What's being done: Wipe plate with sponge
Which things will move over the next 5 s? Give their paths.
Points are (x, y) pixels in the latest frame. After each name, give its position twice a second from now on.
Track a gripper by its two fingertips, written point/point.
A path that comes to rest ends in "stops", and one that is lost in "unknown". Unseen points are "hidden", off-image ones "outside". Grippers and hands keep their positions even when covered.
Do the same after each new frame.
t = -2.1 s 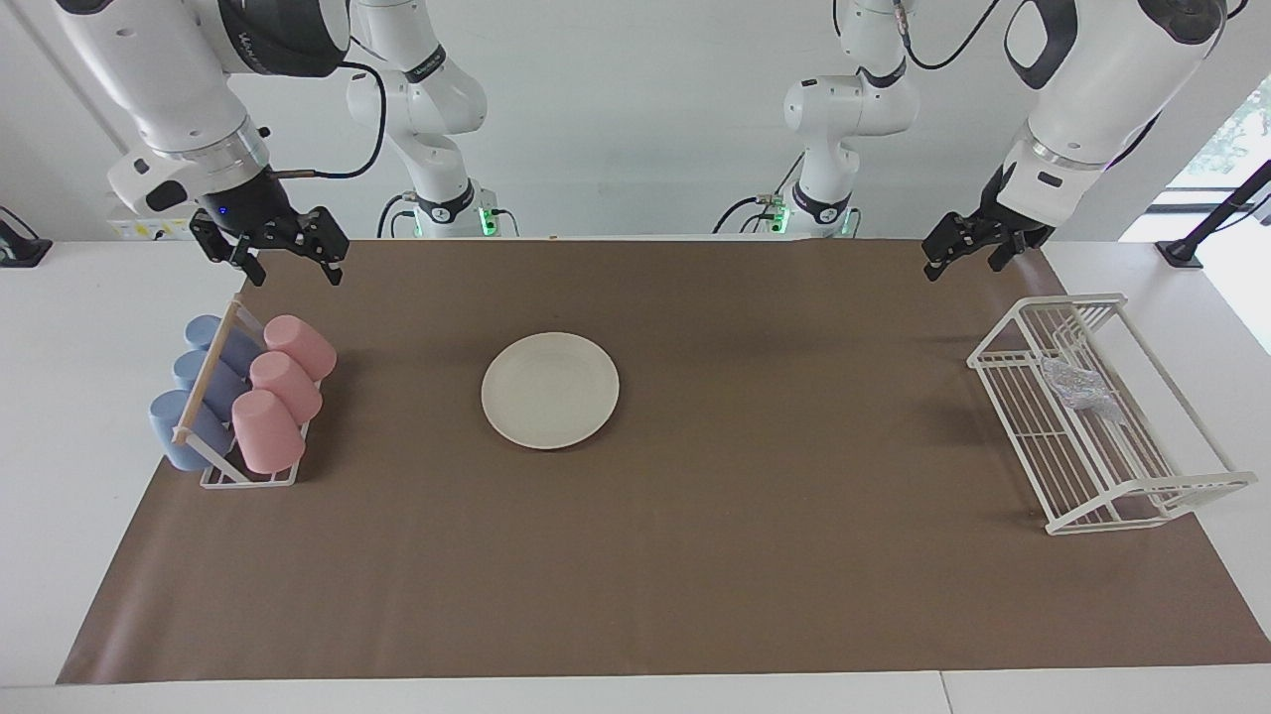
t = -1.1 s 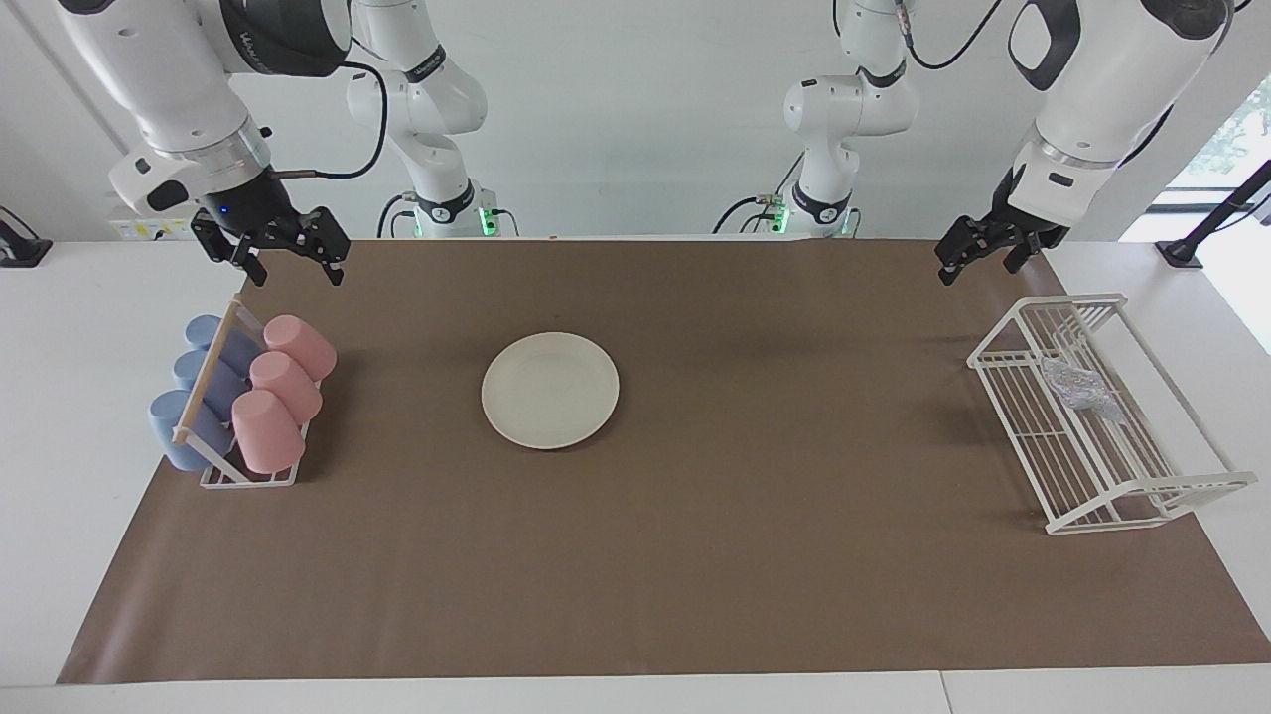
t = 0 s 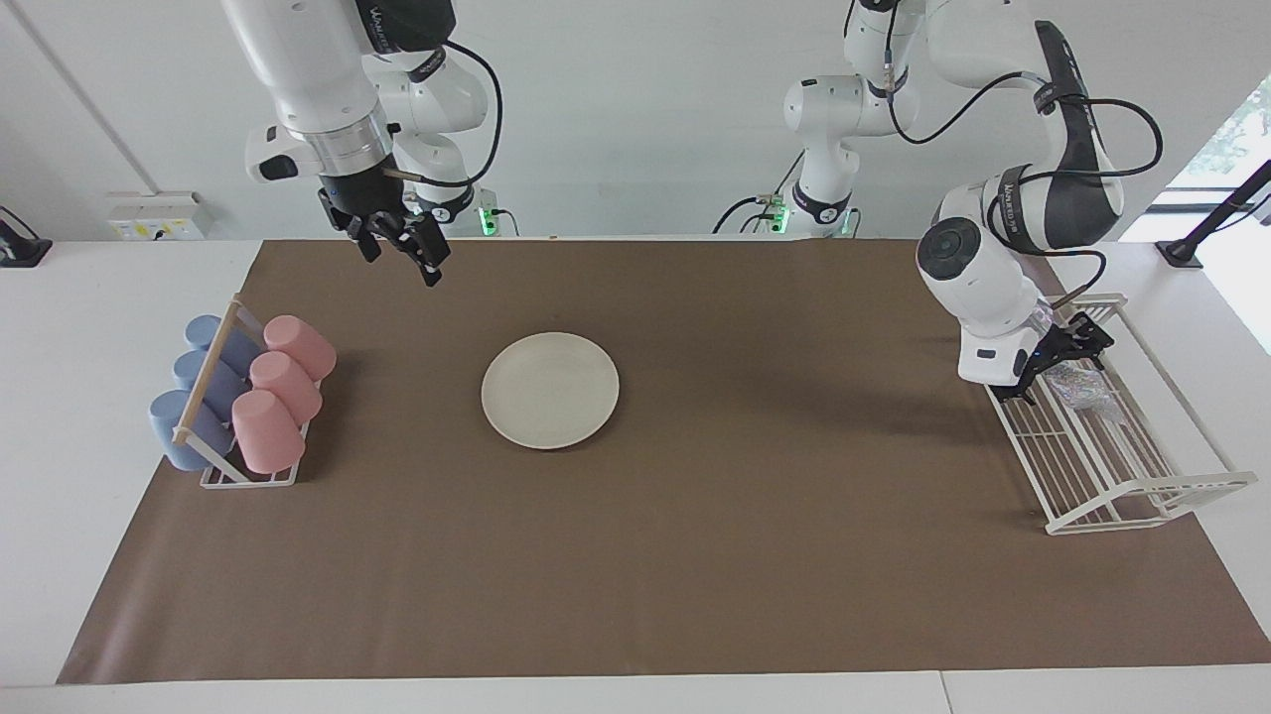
silvery mesh sponge: (1082, 387) (1082, 387) (1088, 392) (1050, 377) (885, 319) (765, 285) (693, 278) stops
robot's left gripper: (1033, 398)/(1096, 365) (1054, 397)/(1095, 375) (1075, 391)/(1078, 389) (1026, 355)/(1029, 353) (900, 317)/(902, 316) (781, 281)/(782, 282) (702, 271)/(703, 272) (705, 270)/(705, 271) (715, 269)/(715, 270) stops
robot's right gripper: (374, 260)/(430, 282) (443, 253)/(486, 285) (527, 266)/(561, 307) (584, 251)/(615, 294) (603, 240)/(632, 283) (644, 234)/(669, 276) (659, 248)/(680, 288) (670, 239)/(689, 282) (674, 247)/(691, 288) (673, 262)/(688, 302) (672, 250)/(686, 288)

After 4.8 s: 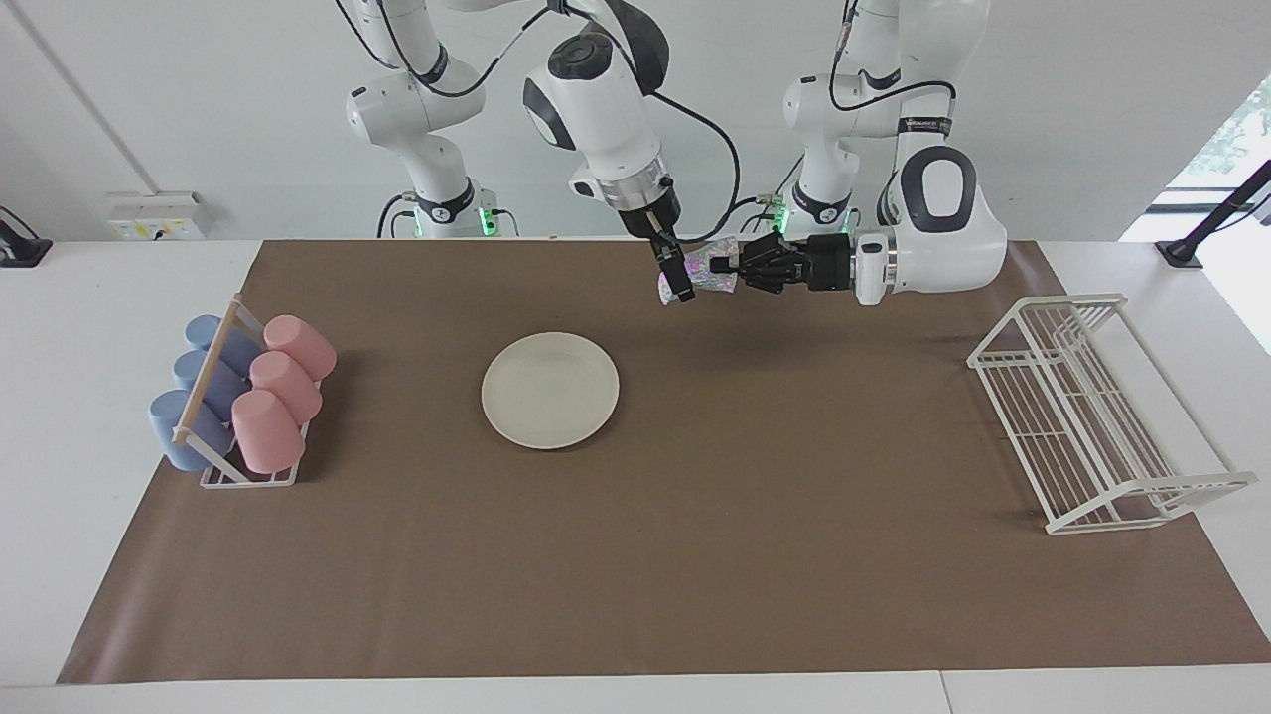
silvery mesh sponge: (697, 272) (697, 272) (699, 272) (700, 272) (701, 272) (686, 283) (653, 308) (616, 343) (581, 373) (549, 389) (538, 393)
robot's left gripper: (714, 265)/(715, 267) (717, 266)/(717, 267) (717, 265)/(717, 267) (717, 265)/(717, 267) (716, 264)/(716, 265) (718, 255)/(720, 272) (726, 249)/(730, 279) (763, 271)/(775, 297) (806, 288)/(832, 310) (839, 294)/(872, 313) (839, 296)/(874, 310)
robot's right gripper: (672, 252)/(686, 292) (676, 257)/(688, 288) (676, 254)/(689, 289) (684, 256)/(695, 288) (694, 273)/(696, 280) (692, 277)/(693, 281) (642, 316)/(644, 320) (587, 370)/(589, 373) (576, 379)/(578, 383) (535, 393)/(538, 396) (528, 395)/(531, 399)

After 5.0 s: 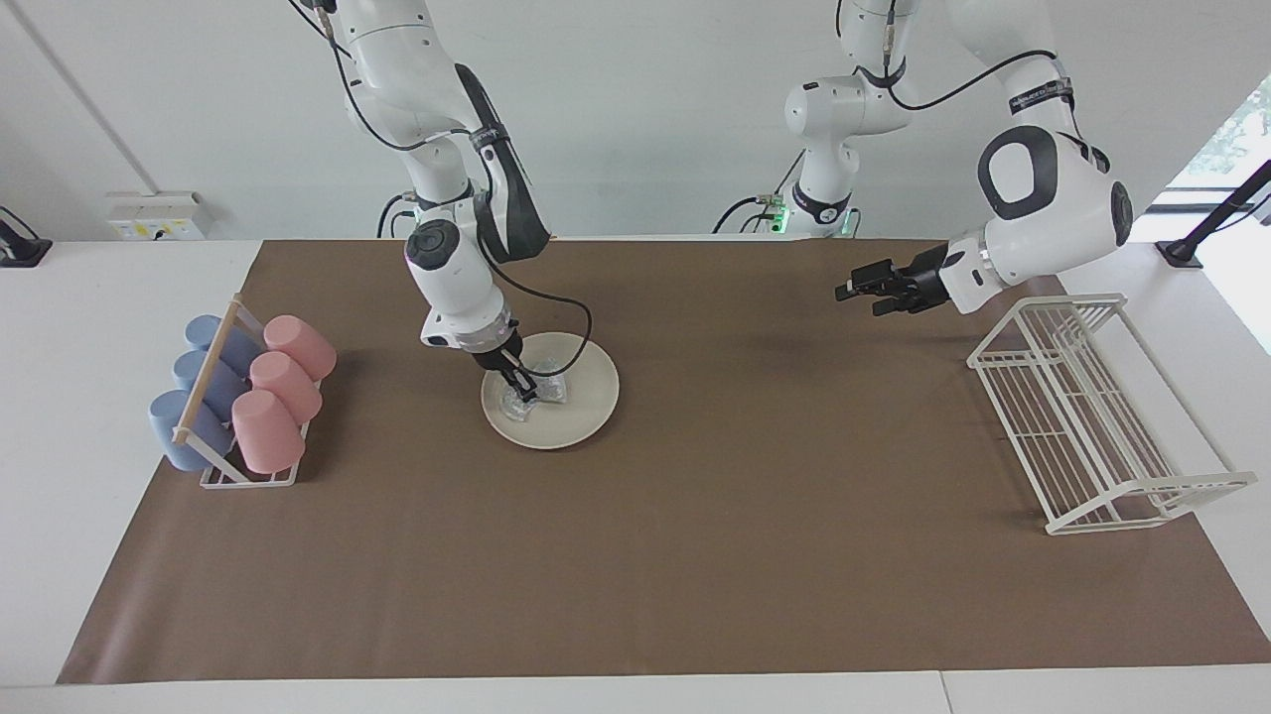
silvery mesh sponge: (534, 395) (578, 379) (571, 381) (539, 394) (567, 379) (563, 381) (549, 389) (586, 369) (621, 340) (660, 308) (688, 288)
robot's left gripper: (839, 296)/(874, 310) (837, 292)/(873, 307) (833, 293)/(872, 307) (834, 294)/(873, 307) (834, 295)/(873, 307) (835, 299)/(875, 311) (832, 300)/(870, 312) (832, 300)/(870, 312) (829, 300)/(866, 313) (795, 281)/(809, 306) (773, 262)/(772, 292)
robot's right gripper: (526, 396)/(529, 399) (572, 379)/(574, 383) (525, 399)/(528, 402) (526, 398)/(529, 402) (580, 374)/(582, 378) (556, 386)/(559, 389) (527, 397)/(530, 401) (579, 374)/(582, 378) (613, 350)/(615, 354) (670, 297)/(672, 301) (685, 290)/(686, 294)

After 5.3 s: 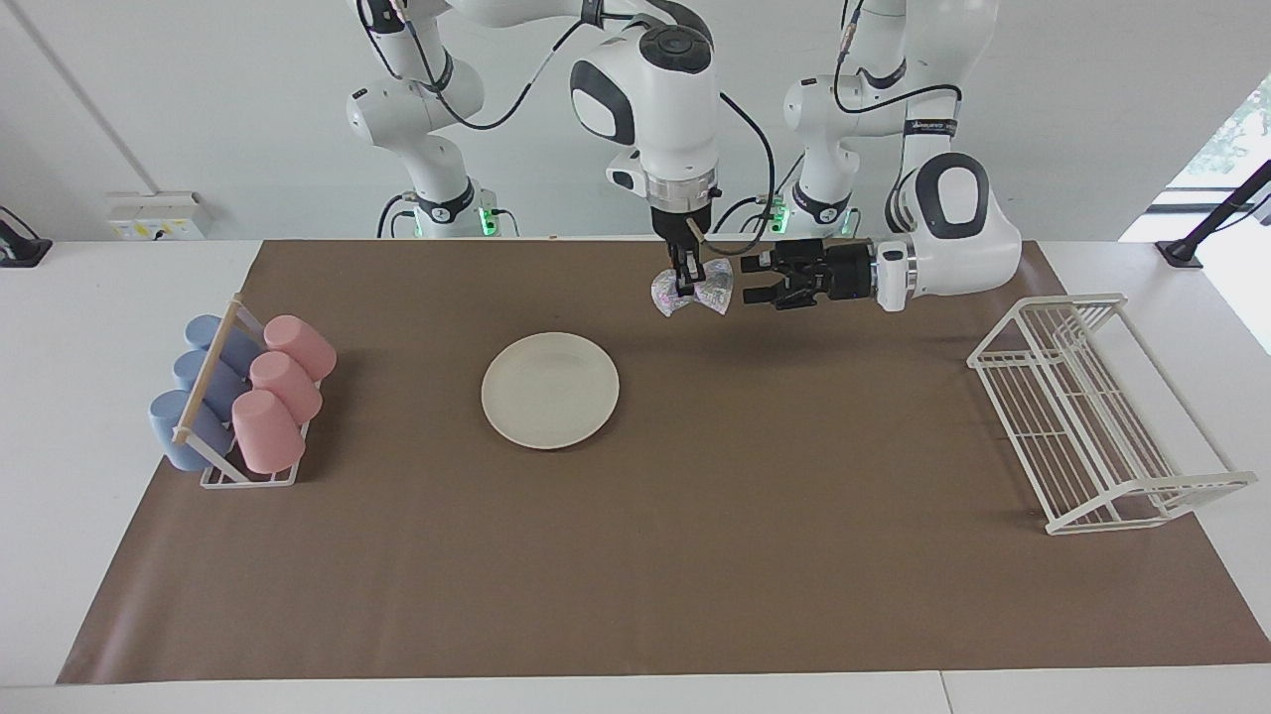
silvery mesh sponge: (691, 288) (689, 292) (690, 292) (694, 293) (729, 312) (772, 330) (861, 322) (959, 310) (1031, 337) (1086, 386) (1088, 396)
robot's left gripper: (736, 267)/(738, 297) (715, 275)/(719, 295) (709, 286)/(710, 288) (712, 288)/(713, 290) (742, 307)/(743, 308) (768, 317)/(771, 317) (853, 308)/(857, 307) (947, 301)/(950, 299) (1027, 352)/(1031, 350) (1074, 389)/(1077, 387) (1073, 397)/(1076, 395)
robot's right gripper: (684, 290)/(686, 295) (683, 292)/(684, 297) (683, 293)/(684, 298) (663, 284)/(678, 314) (538, 280)/(584, 314) (396, 275)/(459, 290) (344, 274)/(414, 276) (306, 267)/(376, 270) (271, 269)/(342, 269) stops

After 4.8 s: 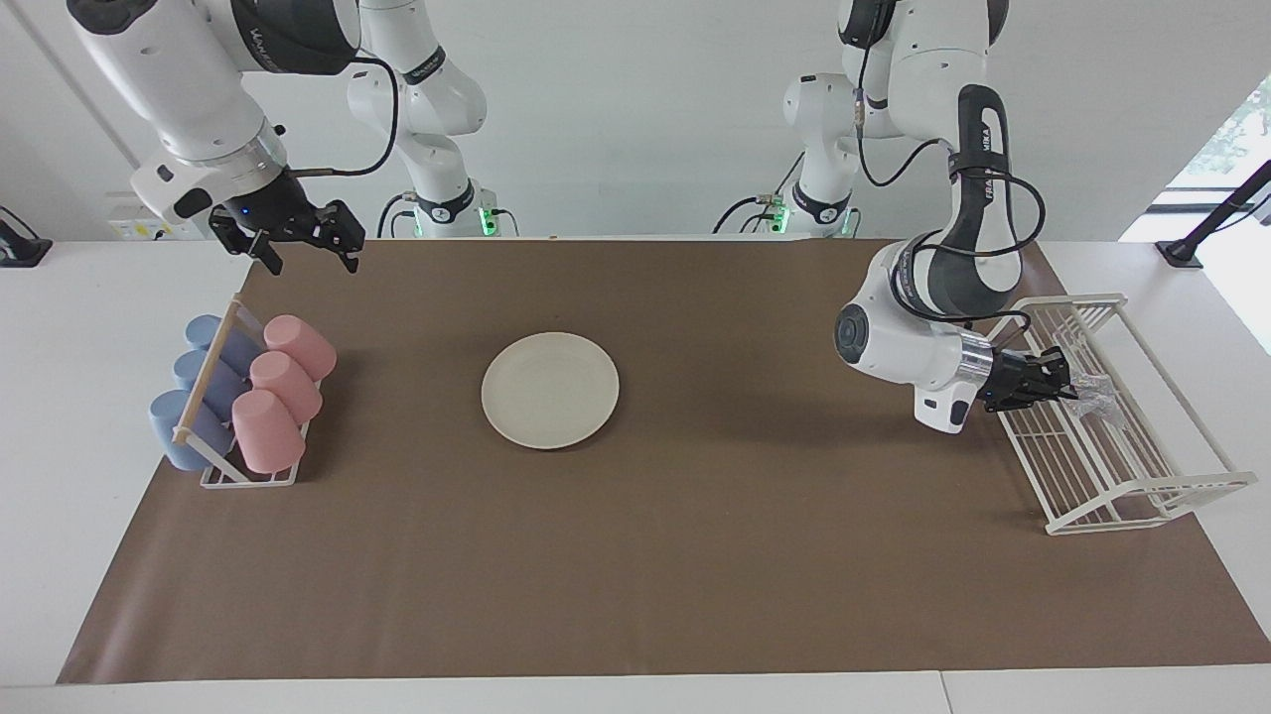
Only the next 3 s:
robot's left gripper: (1071, 394)/(1074, 392) (1068, 402)/(1083, 394) (1034, 416)/(1092, 383) (1008, 387)/(1078, 358) (966, 317)/(1029, 299) (934, 275)/(994, 265) (929, 275)/(988, 266)

